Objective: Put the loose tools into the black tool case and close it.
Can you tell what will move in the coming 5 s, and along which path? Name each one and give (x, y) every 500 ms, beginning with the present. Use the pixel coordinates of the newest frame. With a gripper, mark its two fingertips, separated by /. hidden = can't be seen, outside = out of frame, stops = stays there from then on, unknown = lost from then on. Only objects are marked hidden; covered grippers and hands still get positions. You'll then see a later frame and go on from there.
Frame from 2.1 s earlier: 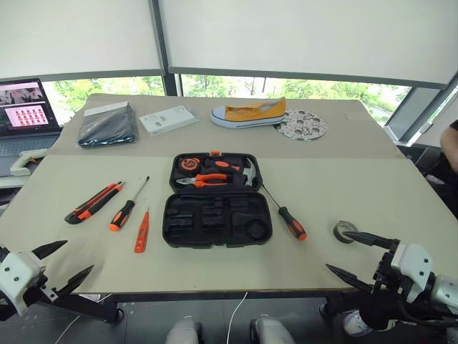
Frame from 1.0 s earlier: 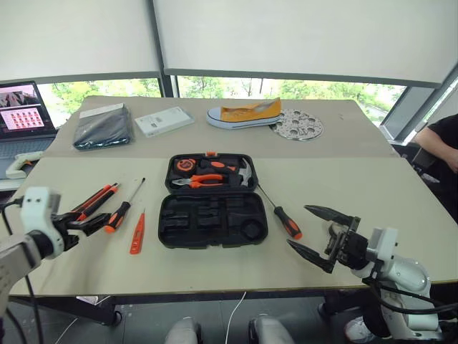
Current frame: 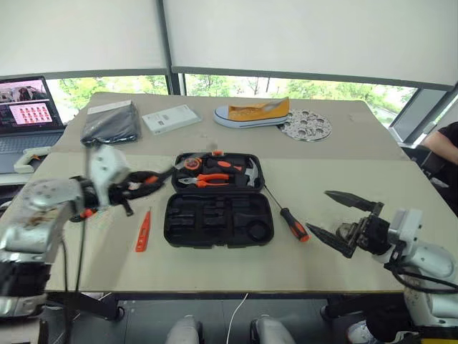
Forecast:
orange and black flathead screwdriver: (170, 171) (206, 200) (207, 200) (207, 200) (209, 201) (204, 202) stops
orange and black Phillips screwdriver: (284, 214) (284, 214) (284, 214) (284, 214) (284, 214) (284, 214) (284, 214) (284, 208) (249, 183) (234, 195) (227, 204)
left gripper: (159, 174)/(164, 183) (191, 199)/(192, 206) (199, 199)/(200, 204) (208, 198)/(208, 202) (201, 199)/(202, 207) (176, 202)/(181, 237) (178, 207)/(187, 241) (180, 202)/(191, 236) (168, 199)/(182, 231) (154, 200)/(171, 230) (143, 201)/(162, 228)
right gripper: (324, 192)/(306, 224) (312, 186)/(296, 217) (311, 184)/(295, 213) (311, 184)/(293, 209) (319, 202)/(298, 224) (365, 249)/(337, 264) (323, 213)/(302, 228) (298, 214)/(289, 222) (265, 184)/(261, 196) (249, 184)/(246, 199) (239, 182)/(237, 199)

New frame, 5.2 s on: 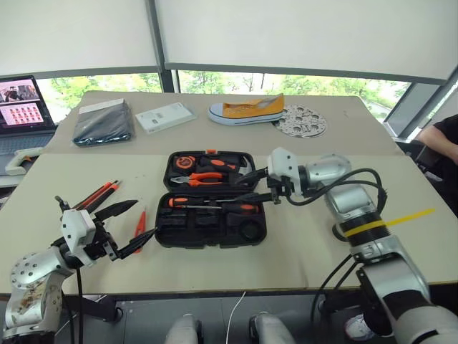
orange voltage tester pen: (141, 232) (141, 232) (141, 232) (141, 232) (141, 232) (135, 231) (132, 214) (164, 206) (194, 216) stops
left gripper: (138, 201)/(157, 228) (138, 205)/(157, 231) (93, 229)/(119, 248) (14, 273)/(50, 277) (103, 237)/(133, 243) (116, 235)/(135, 237) (125, 218)/(135, 221) (156, 205)/(161, 214) (186, 208)/(188, 219) (189, 201)/(188, 215) (188, 188)/(188, 211)
right gripper: (235, 181)/(233, 199) (221, 198)/(221, 204) (241, 208)/(240, 221) (293, 207)/(286, 241) (274, 196)/(268, 233) (267, 192)/(262, 232) (274, 185)/(267, 224) (281, 184)/(273, 221) (276, 189)/(270, 227) stops

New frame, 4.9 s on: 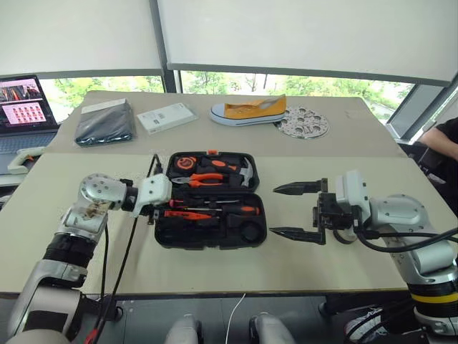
orange and black utility knife: (92, 203) (92, 203) (92, 203) (92, 203) (92, 203) (92, 203) (124, 208) (175, 221) (199, 228) (203, 232) (206, 236)
left gripper: (190, 195)/(188, 212) (181, 193)/(183, 211) (172, 198)/(176, 212) (92, 216)/(114, 228) (50, 214)/(80, 224) (78, 194)/(100, 202) (128, 198)/(137, 210) (179, 212)/(182, 227) (198, 219)/(200, 235) (204, 219)/(206, 231) (214, 221)/(215, 226)
right gripper: (273, 191)/(268, 229) (274, 192)/(268, 230) (275, 195)/(268, 232) (277, 200)/(268, 238) (275, 201)/(265, 241) (270, 198)/(260, 239) (285, 195)/(276, 237) (296, 199)/(289, 240) (296, 206)/(289, 245) stops

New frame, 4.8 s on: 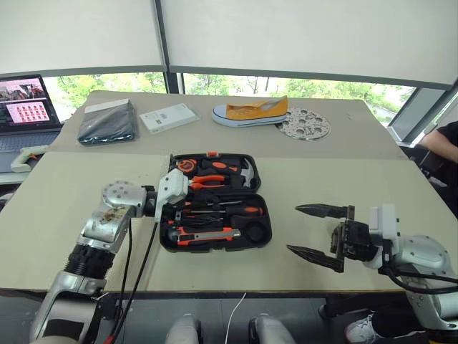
roll of black tape: (346, 232) (346, 232) (346, 232) (346, 232) (346, 232) (351, 236) (320, 234) (282, 232) (261, 231) (254, 229) (255, 231)
left gripper: (213, 217)/(215, 223) (215, 226)/(215, 230) (213, 228)/(214, 234) (208, 220)/(210, 237) (179, 206)/(185, 242) (196, 228)/(208, 258) (192, 228)/(202, 260) (191, 227)/(196, 262) (186, 228)/(192, 263) (184, 219)/(193, 254) (162, 209)/(177, 237)
right gripper: (295, 208)/(286, 245) (297, 211)/(286, 247) (314, 221)/(300, 253) (365, 236)/(340, 260) (384, 259)/(357, 279) (348, 232)/(331, 254) (317, 235)/(305, 252) (279, 233)/(270, 244) (258, 234)/(252, 242) (251, 231)/(245, 239) (252, 220)/(250, 237)

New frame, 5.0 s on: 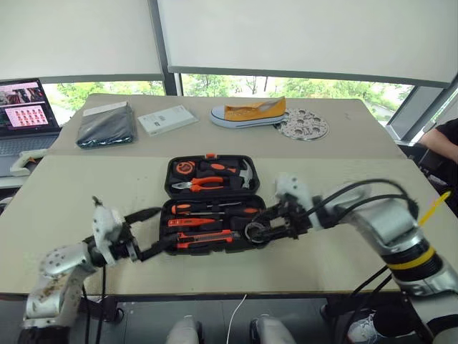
orange and black flathead screwdriver: (206, 207) (206, 207) (209, 210) (228, 221) (226, 225) (228, 227) (228, 227) (228, 227) (228, 227) (226, 224) (229, 212)
orange and black Phillips screwdriver: (228, 213) (228, 213) (232, 216) (248, 233) (250, 234) (254, 236) (254, 236) (254, 236) (253, 236) (252, 231) (254, 216)
orange voltage tester pen: (194, 221) (194, 221) (198, 225) (213, 236) (214, 241) (218, 245) (218, 245) (218, 245) (217, 245) (215, 240) (216, 222)
orange and black utility knife: (205, 239) (205, 239) (209, 242) (222, 257) (225, 262) (230, 265) (230, 265) (230, 265) (229, 265) (228, 258) (229, 233)
roll of black tape: (255, 231) (254, 232) (262, 236) (278, 262) (282, 261) (288, 262) (288, 262) (288, 262) (287, 262) (285, 254) (287, 230)
black tool case: (216, 206) (216, 206) (220, 208) (237, 223) (239, 225) (243, 226) (243, 226) (243, 226) (242, 226) (241, 219) (242, 198)
left gripper: (162, 209)/(177, 237) (148, 199)/(150, 200) (174, 201)/(175, 204) (192, 206)/(192, 209) (181, 205)/(181, 207) (183, 195)/(183, 198) (189, 191)/(189, 193) (189, 189)/(189, 192) (199, 192)/(199, 195) (193, 187)/(193, 190) (186, 179)/(188, 183)
right gripper: (252, 220)/(250, 237) (266, 194)/(266, 196) (259, 194)/(259, 197) (282, 216)/(282, 219) (285, 204)/(285, 207) (279, 198)/(279, 201) (282, 195)/(282, 198) (284, 193)/(284, 196) (278, 199)/(278, 202) (280, 193)/(280, 196) (289, 184)/(288, 188)

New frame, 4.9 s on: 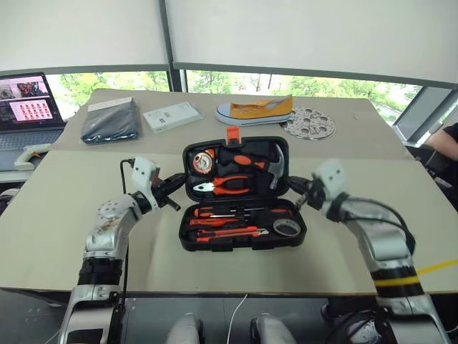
roll of black tape: (286, 228) (291, 236) hidden hidden hidden hidden hidden hidden hidden hidden hidden
black tool case: (241, 193) (246, 218) (245, 239) (243, 243) (239, 230) (235, 217) (235, 217) (235, 217) (235, 217) (235, 217) (231, 220)
left gripper: (186, 174)/(188, 178) (188, 199)/(189, 202) (171, 191)/(182, 210) (175, 183)/(184, 200) (171, 192)/(175, 202) (167, 201)/(167, 204) (214, 207)/(214, 210) (237, 214)/(237, 216) (242, 211)/(242, 213) (241, 211)/(241, 213) (238, 213)/(238, 215)
right gripper: (287, 178)/(286, 181) (298, 211)/(296, 214) (320, 240)/(313, 253) (309, 263)/(307, 274) (296, 241)/(294, 247) (282, 218)/(282, 220) (274, 228)/(274, 230) (262, 240)/(262, 242) (255, 245)/(255, 247) (253, 243)/(253, 245) (253, 232)/(253, 234)

